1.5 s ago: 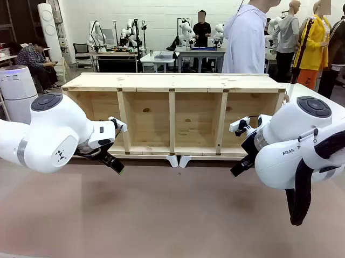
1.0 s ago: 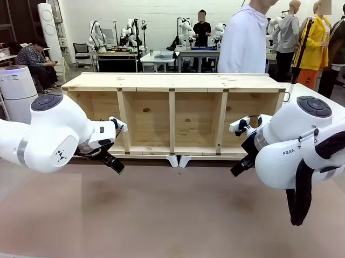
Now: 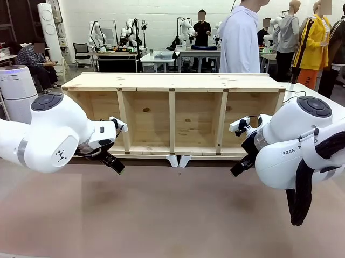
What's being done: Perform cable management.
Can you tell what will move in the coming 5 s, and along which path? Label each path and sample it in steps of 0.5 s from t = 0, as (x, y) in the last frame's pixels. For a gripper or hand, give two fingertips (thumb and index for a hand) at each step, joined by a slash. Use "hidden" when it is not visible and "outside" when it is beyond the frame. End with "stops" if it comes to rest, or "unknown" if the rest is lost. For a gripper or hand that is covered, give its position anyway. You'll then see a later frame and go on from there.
black power cable with plug: (296, 95) (294, 97) (291, 98) (289, 100) (289, 100) (288, 103) (286, 111) (234, 54) (192, 56) (100, 39) hidden
hand on the left: outside outside outside outside outside outside (262, 39)/(264, 43) (202, 54)/(202, 58) (164, 46)/(162, 50) (97, 33)/(94, 36) outside
hand on the right: outside outside outside outside outside outside (274, 63)/(276, 66) (252, 49)/(253, 53) outside outside outside
robot's left gripper: (121, 171)/(105, 160) (107, 152)/(90, 141) (61, 125)/(40, 115) (31, 116)/(7, 109) stops
robot's right gripper: (251, 163)/(233, 174) (261, 145)/(242, 156) (305, 113)/(281, 123) (334, 100)/(303, 109) stops

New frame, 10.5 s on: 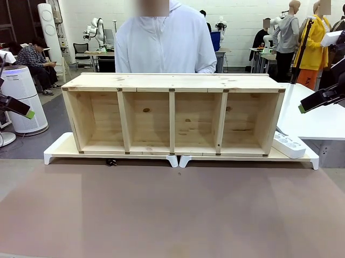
black power cable with plug: (111, 162) (105, 169) (111, 174) (113, 174) (114, 177) (115, 181) (115, 182) (117, 185) stops
robot's right gripper: (332, 101)/(302, 109) (332, 101)/(302, 109) (332, 101)/(302, 109) (332, 101)/(302, 109) (332, 101)/(302, 109) (332, 101)/(302, 109) (332, 101)/(302, 109) (332, 101)/(302, 109) (332, 101)/(302, 109) (332, 101)/(302, 109) (296, 99)/(270, 109)

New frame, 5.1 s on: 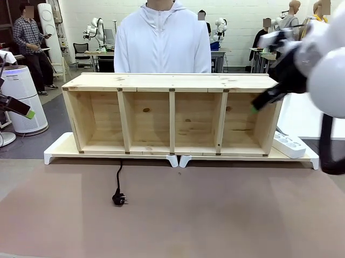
robot's right gripper: (277, 98)/(253, 110) (212, 105)/(193, 119) (170, 124)/(151, 137) (160, 137)/(138, 148) (143, 158)/(120, 168) (128, 177)/(103, 187) (123, 187)/(98, 196) (124, 187)/(99, 196) (128, 187)/(103, 195) (128, 194)/(102, 203) (131, 190)/(105, 199)

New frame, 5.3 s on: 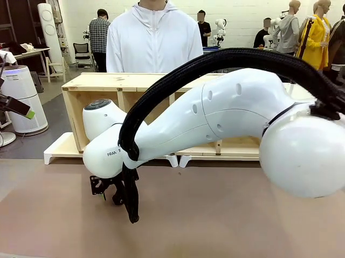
robot's right gripper: (130, 190)/(105, 198) (131, 190)/(107, 198) (130, 191)/(108, 198) (126, 194)/(113, 198) (125, 194)/(113, 197) (126, 191)/(115, 195) (125, 192)/(117, 194) stops

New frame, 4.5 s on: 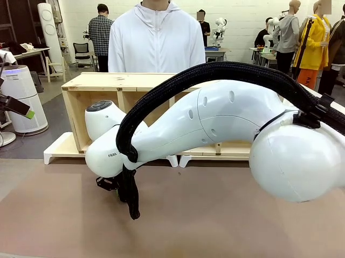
black power cable with plug: (122, 184) (122, 184) (122, 185) (125, 188) (140, 188) (161, 187) (179, 186) (180, 187) (183, 187) (222, 182) (240, 172)
robot's right gripper: (123, 192)/(119, 194) (123, 192)/(119, 194) (123, 192)/(119, 194) (124, 201)/(120, 203) (142, 199)/(138, 200) (169, 200)/(164, 201) (194, 199)/(190, 199) (191, 201)/(187, 201) (195, 201)/(190, 202) (250, 203)/(245, 203) (295, 186)/(290, 185)

